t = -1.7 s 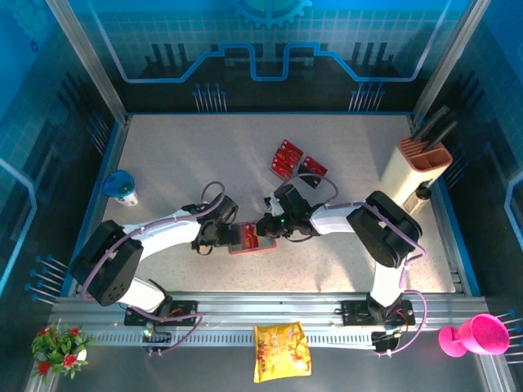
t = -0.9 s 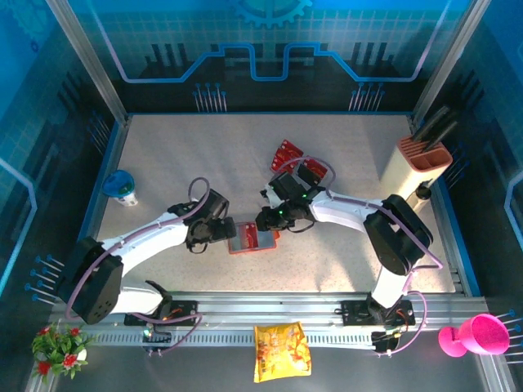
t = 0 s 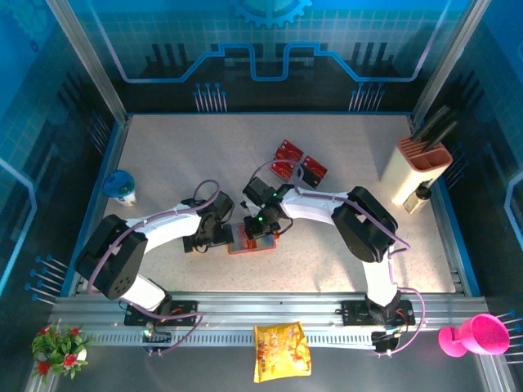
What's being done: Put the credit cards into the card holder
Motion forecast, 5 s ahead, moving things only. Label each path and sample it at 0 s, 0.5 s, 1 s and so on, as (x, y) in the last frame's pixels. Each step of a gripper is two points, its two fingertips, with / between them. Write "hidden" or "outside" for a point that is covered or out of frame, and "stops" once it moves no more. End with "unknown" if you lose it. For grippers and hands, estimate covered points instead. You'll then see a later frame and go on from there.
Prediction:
robot's left gripper: (195, 246)/(224, 241) (196, 246)/(224, 241) (196, 246)/(224, 241) (196, 246)/(224, 241) (195, 246)/(224, 241) (196, 245)/(224, 240) (195, 246)/(223, 241) (195, 246)/(223, 241) (196, 244)/(224, 238) (202, 225)/(231, 218) (219, 229)/(247, 225)
robot's right gripper: (251, 238)/(252, 238) (246, 236)/(246, 236) (254, 231)/(254, 231) (248, 236)/(249, 235) (245, 238)/(246, 237) (251, 232)/(251, 232) (250, 236)/(250, 236) (247, 237)/(248, 237) (247, 228)/(250, 228) (264, 218)/(269, 218) (270, 218)/(274, 218)

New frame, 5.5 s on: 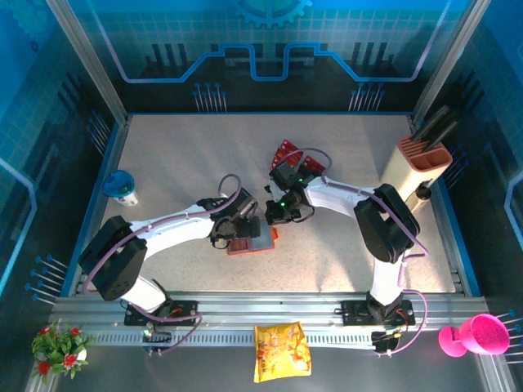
robot's left gripper: (224, 234)/(252, 230) (223, 235)/(251, 233) (222, 237)/(251, 234) (220, 241)/(248, 239) (220, 241)/(248, 239) (220, 241)/(248, 239) (220, 240)/(248, 239) (210, 233)/(239, 229) (192, 225)/(220, 215) stops
robot's right gripper: (270, 223)/(271, 223) (264, 228)/(266, 228) (259, 231)/(260, 231) (259, 230)/(260, 230) (258, 227)/(264, 226) (257, 227)/(264, 227) (253, 226)/(257, 226) (247, 221)/(255, 222) (231, 225)/(239, 226) (224, 236)/(233, 237) (250, 213)/(259, 214)

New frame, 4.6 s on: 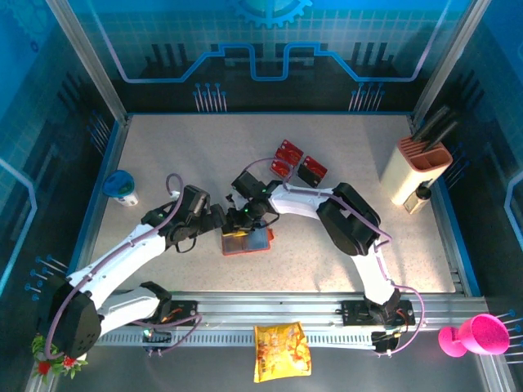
red card holder with clear sleeves: (247, 238) (247, 238) (247, 238) (254, 236) (269, 232) stops
robot's left gripper: (190, 227)/(217, 216) (193, 229)/(220, 219) (199, 225)/(226, 215) (204, 224)/(230, 215) (213, 220)/(240, 211) (217, 220)/(244, 212) stops
robot's right gripper: (224, 235)/(233, 235) (259, 214)/(268, 215) (269, 229)/(278, 228) (285, 228)/(286, 228) (299, 215)/(309, 216) (293, 159)/(322, 157) (303, 155)/(333, 152) (287, 162)/(300, 159) (278, 165)/(286, 162) (282, 169)/(287, 166) (281, 170)/(284, 168)

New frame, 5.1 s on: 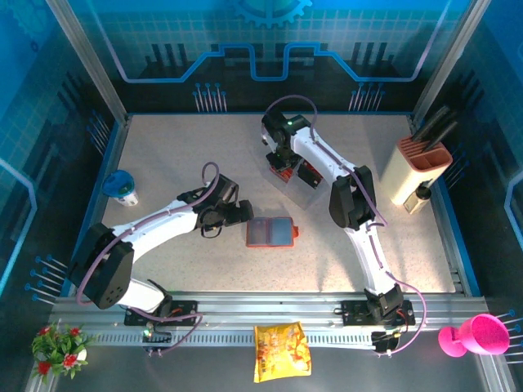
red credit card: (282, 169) (282, 169) (282, 169) (281, 170) (281, 169) (279, 166) (273, 161) (275, 186) (278, 213) (277, 219) (274, 218)
robot's left gripper: (220, 221)/(247, 214) (220, 222)/(247, 215) (219, 221)/(246, 215) (219, 221)/(246, 214) (219, 221)/(246, 214) (219, 221)/(246, 214) (220, 221)/(247, 214) (224, 225)/(251, 222) (225, 230)/(253, 231) (225, 232)/(253, 233) (222, 233)/(251, 234)
robot's right gripper: (280, 170)/(285, 168) (279, 169)/(288, 163) (278, 171)/(287, 165) (277, 173)/(285, 168) (277, 171)/(282, 167) (277, 168)/(278, 168) (273, 155)/(273, 155) (279, 191)/(280, 191) (283, 213)/(283, 213) (282, 217)/(282, 217) (278, 217)/(278, 217)

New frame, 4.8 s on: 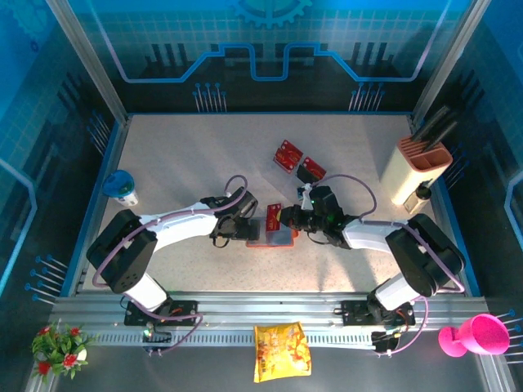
red credit card: (274, 217) (274, 219) (274, 221) (274, 222) (274, 224) (272, 225) (271, 227) (271, 230) (268, 231) (265, 231) (263, 231)
robot's right gripper: (278, 216)/(279, 216) (278, 218)/(278, 218) (278, 220)/(278, 220) (278, 221)/(278, 221) (279, 223)/(279, 223) (278, 225)/(278, 225) (276, 226)/(277, 226) (278, 230)/(278, 230) (277, 231)/(277, 231) (270, 231)/(270, 231) (268, 226)/(274, 226)

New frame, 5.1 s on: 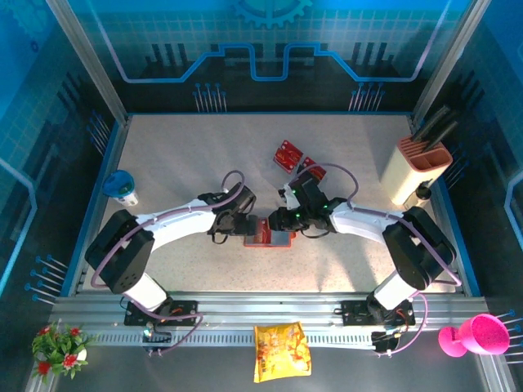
red credit card: (262, 231) (262, 231) (261, 231) (261, 231) (259, 231) (255, 231) (255, 231) stops
robot's left gripper: (221, 228)/(249, 229) (213, 235)/(241, 234) (213, 235)/(241, 235) (213, 235)/(241, 235) (213, 235)/(241, 235) (212, 235)/(241, 234) (208, 233)/(237, 231) stops
robot's right gripper: (269, 225)/(274, 226) (266, 227)/(268, 227) (260, 232)/(261, 232) (264, 228)/(265, 228) (263, 231)/(264, 231) (261, 230)/(261, 230) (265, 230)/(266, 230) (264, 232)/(264, 232) (262, 232)/(262, 232) (261, 230)/(261, 230) (269, 219)/(270, 219)

